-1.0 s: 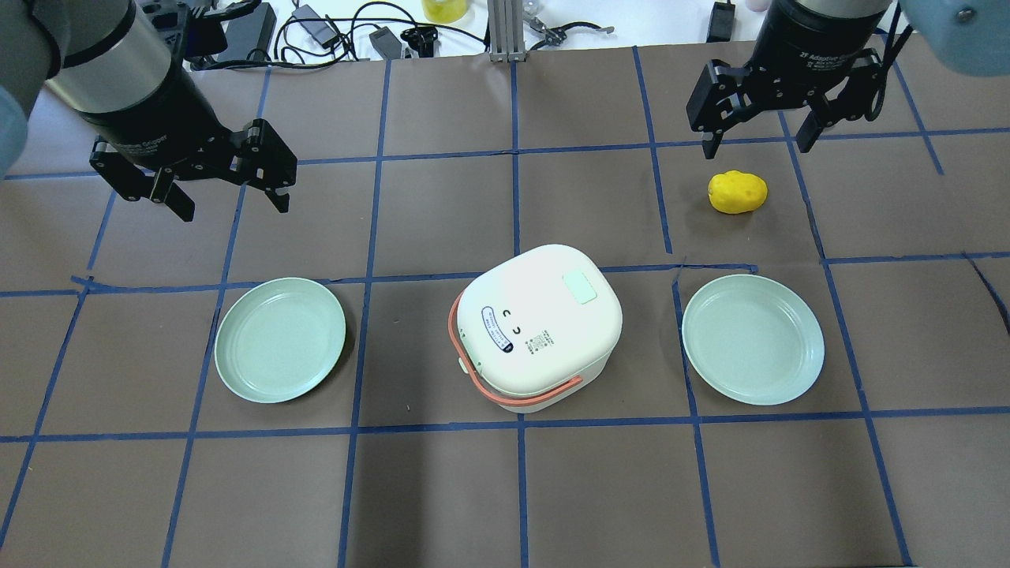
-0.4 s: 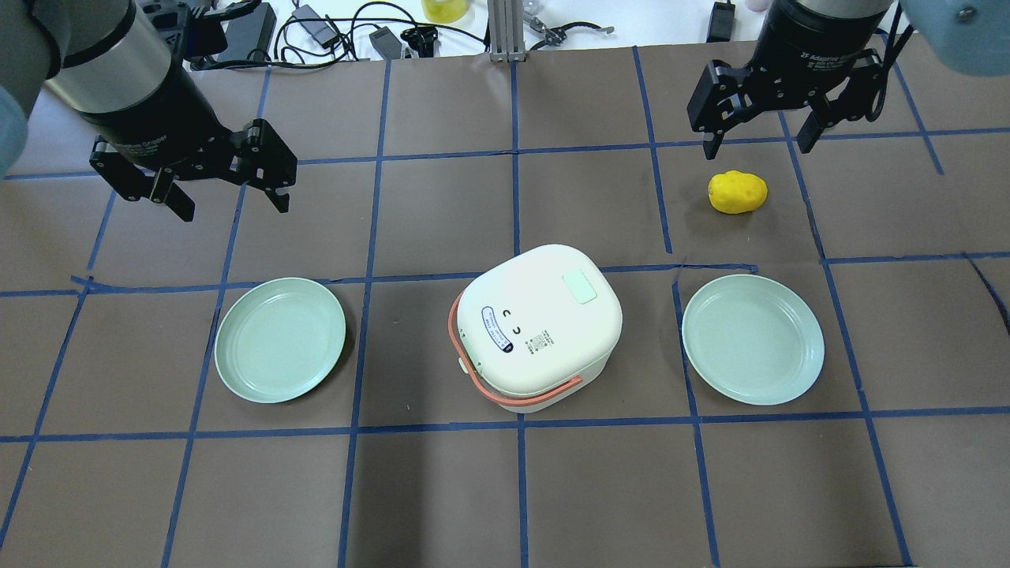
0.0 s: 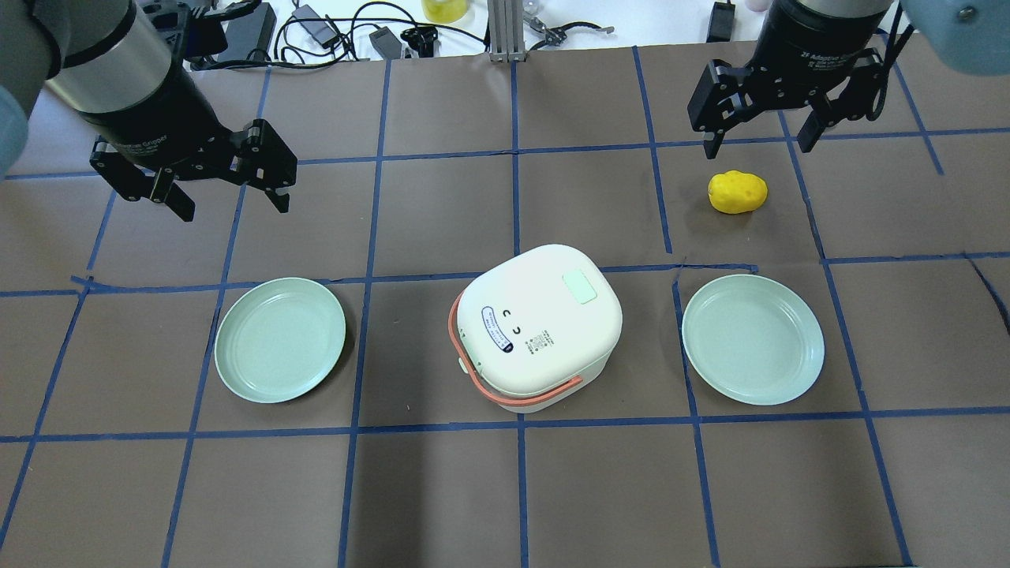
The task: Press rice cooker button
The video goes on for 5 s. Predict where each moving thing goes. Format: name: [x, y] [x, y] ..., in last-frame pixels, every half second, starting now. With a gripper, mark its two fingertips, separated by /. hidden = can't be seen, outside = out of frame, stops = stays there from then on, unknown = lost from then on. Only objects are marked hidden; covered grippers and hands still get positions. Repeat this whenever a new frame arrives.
robot's right gripper: [712, 151]/[799, 145] [712, 150]/[799, 145] [709, 152]/[796, 147] [706, 154]/[792, 150] [703, 155]/[789, 151] [686, 166]/[767, 161] [664, 189]/[696, 187] [633, 226]/[634, 226] [601, 256]/[602, 256] [586, 268]/[586, 268] [584, 279]/[584, 279]

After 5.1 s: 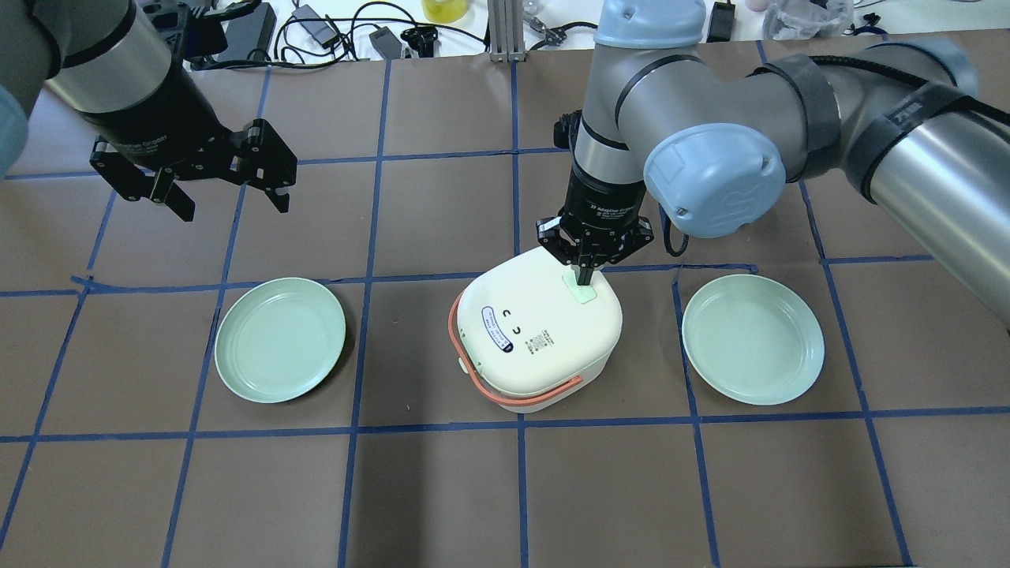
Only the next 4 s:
robot's right gripper: [584, 279]/[584, 279] [580, 281]/[581, 281] [578, 258]/[581, 258] [562, 183]/[619, 188] [594, 146]/[676, 150] [662, 127]/[744, 126] [703, 121]/[787, 117] stops

